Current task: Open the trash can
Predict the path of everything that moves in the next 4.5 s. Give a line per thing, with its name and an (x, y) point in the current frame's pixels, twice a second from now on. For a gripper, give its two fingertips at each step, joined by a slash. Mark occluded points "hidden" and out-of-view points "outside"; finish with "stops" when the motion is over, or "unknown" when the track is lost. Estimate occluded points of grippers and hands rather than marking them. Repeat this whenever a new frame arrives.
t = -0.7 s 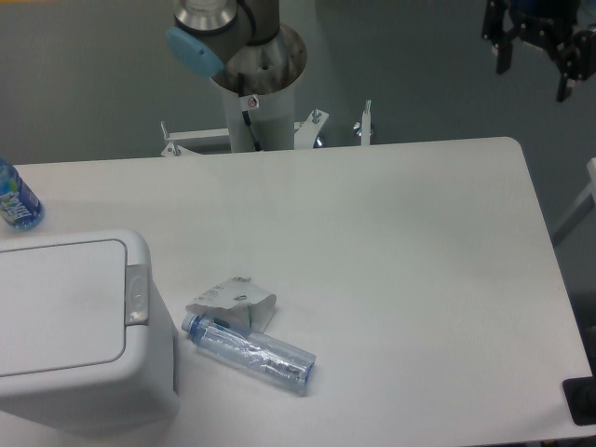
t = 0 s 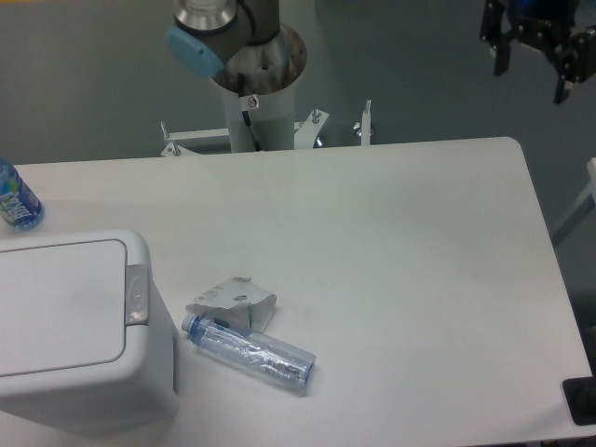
gripper: (566, 97)/(508, 72) (516, 128)/(453, 106) (417, 179)/(349, 160) (321, 233)/(250, 212) (251, 312)/(177, 290) (222, 331)/(150, 307) (221, 330)/(149, 308) (219, 330)/(148, 309) (215, 329)/(144, 308) (216, 324)/(141, 301)

